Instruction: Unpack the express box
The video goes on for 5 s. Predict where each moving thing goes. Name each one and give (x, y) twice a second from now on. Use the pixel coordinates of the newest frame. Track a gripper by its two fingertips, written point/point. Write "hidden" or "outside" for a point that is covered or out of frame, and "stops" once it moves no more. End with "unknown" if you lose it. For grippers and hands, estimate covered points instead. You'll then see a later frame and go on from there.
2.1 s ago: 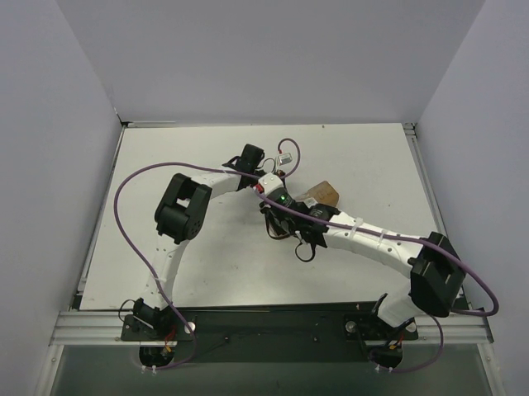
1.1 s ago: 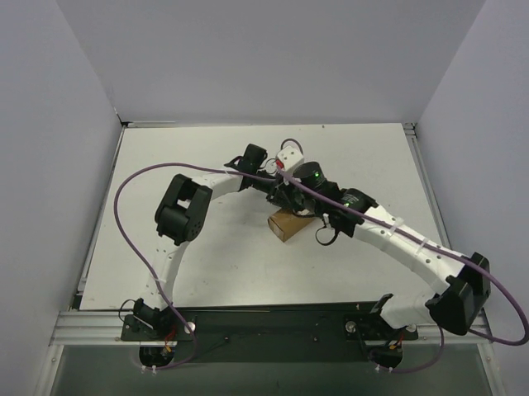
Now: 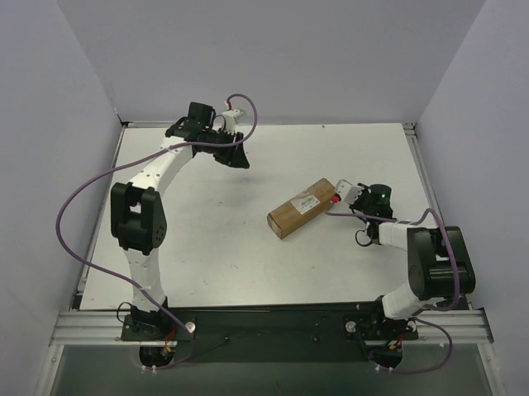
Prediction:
brown cardboard box: (303, 208) (303, 208) (303, 208) (303, 208) (303, 208) (303, 208) (303, 208) (303, 208) (303, 209) (312, 222) (304, 216)
robot's left gripper: (242, 162)/(250, 166) (241, 158)/(249, 162) (252, 184)/(255, 184) (249, 179)/(252, 180) (256, 194)/(259, 195) (255, 195)/(258, 197) (255, 195)/(258, 197) (258, 197)/(262, 199) (259, 198)/(263, 200) (260, 200)/(264, 202) (258, 205)/(261, 207)
robot's right gripper: (372, 195)/(374, 192) (363, 206)/(373, 183) (326, 170)/(326, 170) (317, 210)/(317, 210) (333, 231)/(333, 231) (317, 206)/(317, 205) (321, 226)/(321, 226) (314, 198)/(314, 198) (312, 206)/(312, 206) (338, 235)/(338, 235) (327, 218)/(331, 217)

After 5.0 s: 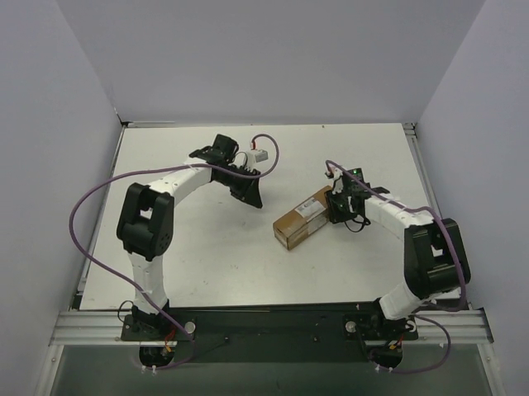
brown cardboard box: (306, 217) (271, 207) (271, 205) (270, 205) (260, 207) (261, 207) (261, 207) (261, 207) (263, 207) (269, 207) (269, 207)
robot's left gripper: (259, 204)/(262, 206) (241, 218)/(245, 220) (245, 201)/(246, 202) (252, 213)/(252, 213) (239, 230)/(240, 230) (251, 202)/(251, 202) (257, 209)/(257, 209) stops
robot's right gripper: (330, 220)/(334, 219) (285, 214)/(290, 209) (296, 206)/(306, 201) (292, 202)/(303, 197) (275, 209)/(285, 203) (279, 191)/(291, 188) (269, 199)/(281, 195) (273, 198)/(285, 195) (279, 199)/(291, 195) (297, 210)/(309, 207) (297, 206)/(308, 203)

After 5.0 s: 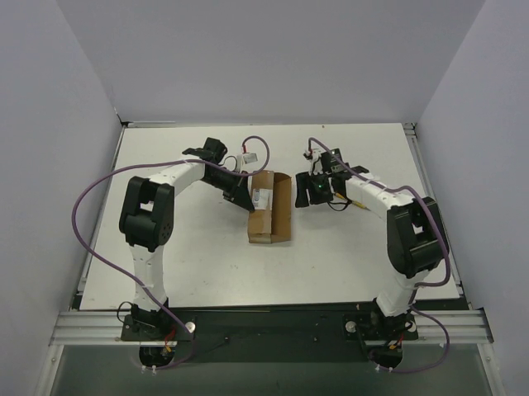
brown cardboard box: (269, 207) (269, 207) (267, 207) (272, 203) (275, 204) (281, 203) stops
white patterned carton: hidden hidden hidden (262, 202) (265, 204) (272, 204) (276, 205) (278, 205) (273, 201) (269, 200) (266, 200)
robot's left gripper: (254, 210)/(254, 210) (254, 211)/(254, 211) (249, 211)/(249, 211) (231, 210)/(231, 210) (256, 188)/(256, 188) (248, 208)/(248, 208) (252, 206)/(252, 206) (261, 209)/(261, 209) (254, 207)/(254, 207) (251, 208)/(251, 208) (249, 213)/(249, 213)
robot's right gripper: (297, 206)/(308, 203) (286, 205)/(295, 204) (287, 203)/(287, 203) (296, 194)/(296, 194) (297, 194)/(297, 194) (304, 192)/(304, 192) (307, 193)/(307, 193) (308, 193)/(308, 193) (313, 195)/(321, 194) (314, 201)/(324, 197) (305, 199)/(315, 192)

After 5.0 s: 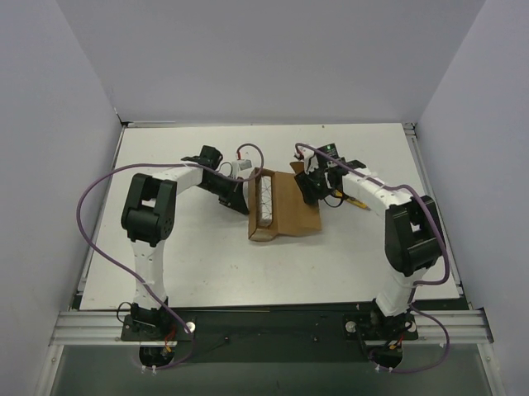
robot's left gripper: (249, 213)/(249, 213) (249, 214)/(249, 214) (247, 200)/(248, 200) (259, 197)/(261, 197) (259, 197)/(261, 197) (258, 197)/(259, 198) (257, 202)/(258, 202) (255, 205)/(255, 205) (249, 208)/(249, 208) stops
robot's right gripper: (306, 200)/(315, 194) (292, 169)/(302, 162) (287, 188)/(299, 182) (275, 198)/(288, 198) (277, 194)/(289, 195) (273, 198)/(286, 199) (266, 197)/(280, 198) (261, 204)/(274, 199) (277, 207)/(292, 199) (285, 200)/(300, 193) (272, 209)/(285, 202)

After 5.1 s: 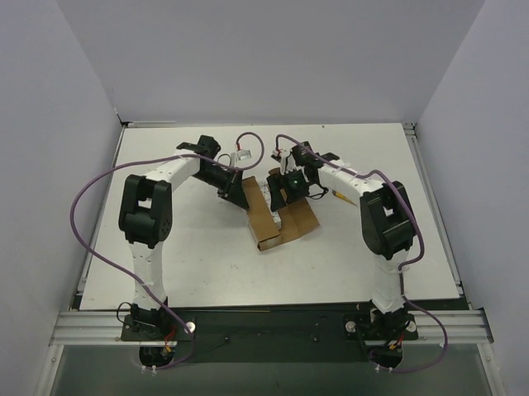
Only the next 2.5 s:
white patterned carton: (267, 205) (280, 203) (281, 203) (280, 204) (307, 209) (335, 215)
robot's right gripper: (272, 210)/(285, 204) (290, 202)/(303, 197) (282, 204)/(296, 198) (272, 212)/(287, 203) (298, 206)/(310, 199) (328, 219)/(347, 210)

